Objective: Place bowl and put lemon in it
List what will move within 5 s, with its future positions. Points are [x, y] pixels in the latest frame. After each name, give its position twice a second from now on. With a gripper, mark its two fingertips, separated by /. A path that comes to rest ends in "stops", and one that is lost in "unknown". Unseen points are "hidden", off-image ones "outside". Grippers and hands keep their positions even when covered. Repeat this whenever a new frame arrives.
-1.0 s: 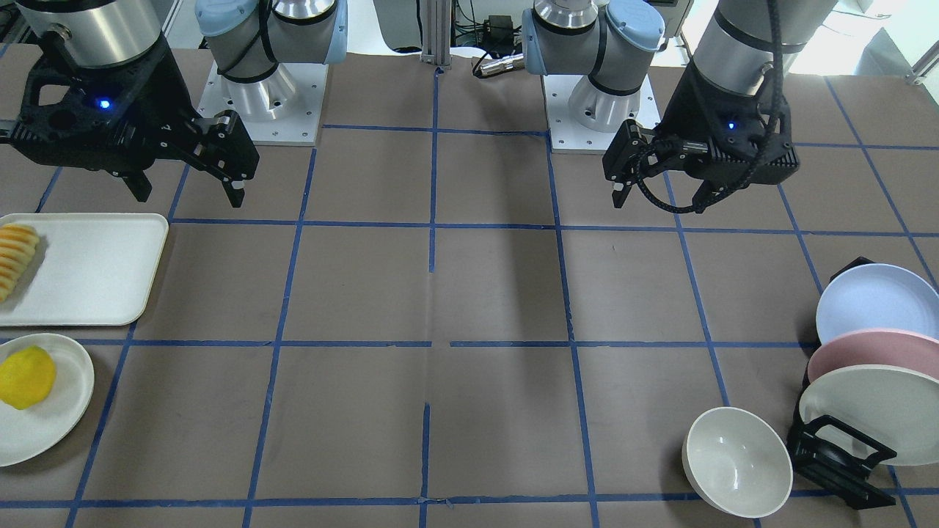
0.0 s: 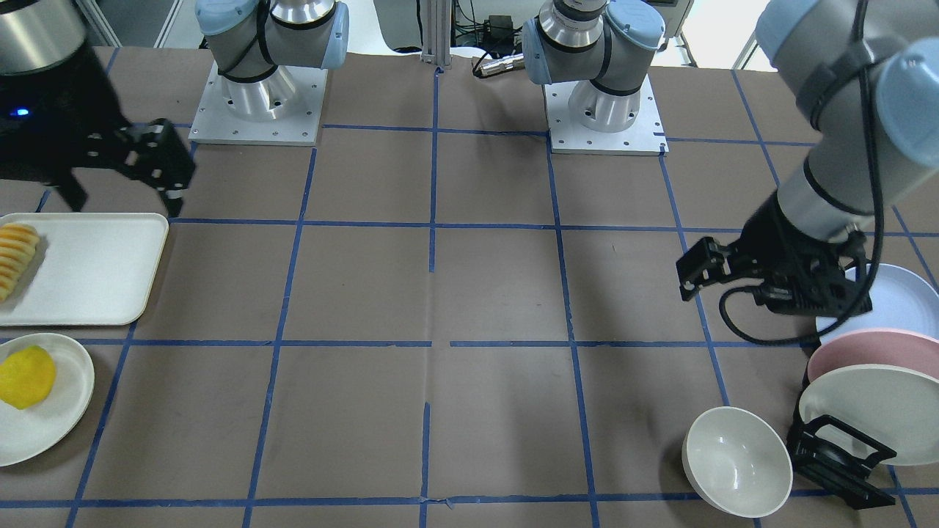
white bowl: [737, 462] [737, 462] [737, 462] [737, 462] [735, 461] [725, 454] [662, 436] [579, 413] [490, 383] [430, 360] [427, 356]
yellow lemon: [25, 377] [25, 377] [25, 377] [25, 377] [25, 377] [25, 377] hidden hidden hidden [112, 199] [264, 198]
robot's left gripper: [750, 296]/[683, 292] [797, 415]/[735, 410] [788, 446]/[731, 442] [788, 450]/[733, 446] [773, 450]/[737, 448] [757, 450]/[757, 450] [745, 435]/[745, 435] [673, 420]/[673, 420] [517, 384]/[517, 384] [471, 362]/[471, 362] [482, 357]/[469, 355]
robot's right gripper: [174, 212]/[84, 205] outside outside outside [45, 374]/outside [50, 374]/outside [18, 367]/outside outside outside [168, 207]/[119, 204] [294, 203]/[248, 197]

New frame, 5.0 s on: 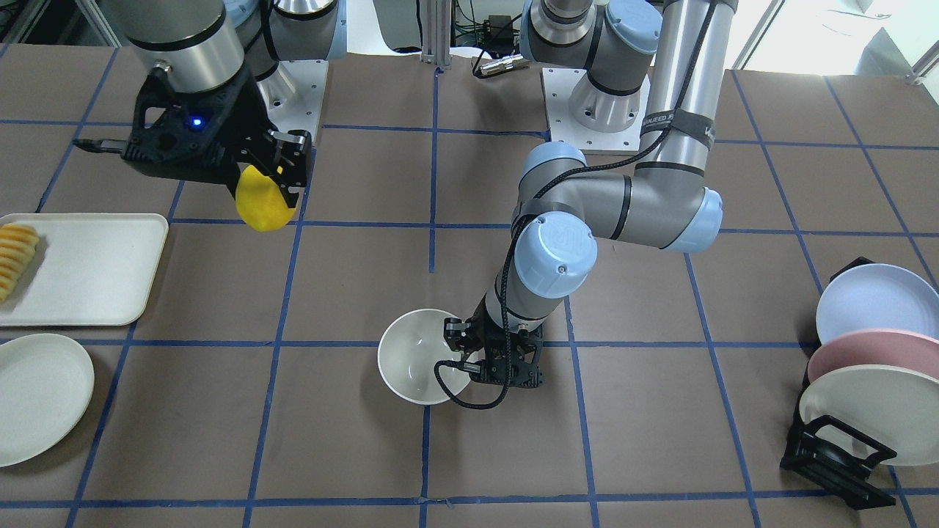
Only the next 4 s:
yellow lemon: [264, 198] [321, 240] [378, 282] [411, 315] [419, 338] [428, 360] stops
robot's left gripper: [482, 357]/[469, 355] [583, 304]/[520, 298] [673, 221]/[604, 212] [690, 193]/[618, 186] [699, 187]/[627, 181] [701, 188]/[629, 183] [706, 187]/[633, 182] stops
robot's right gripper: [294, 203]/[248, 197] [351, 210]/[307, 204] [396, 266]/[354, 262] [449, 326]/[412, 323] [455, 344]/[419, 342] [451, 351]/[417, 349] [450, 354]/[415, 353] [456, 337]/[397, 334] [425, 244]/[355, 241]

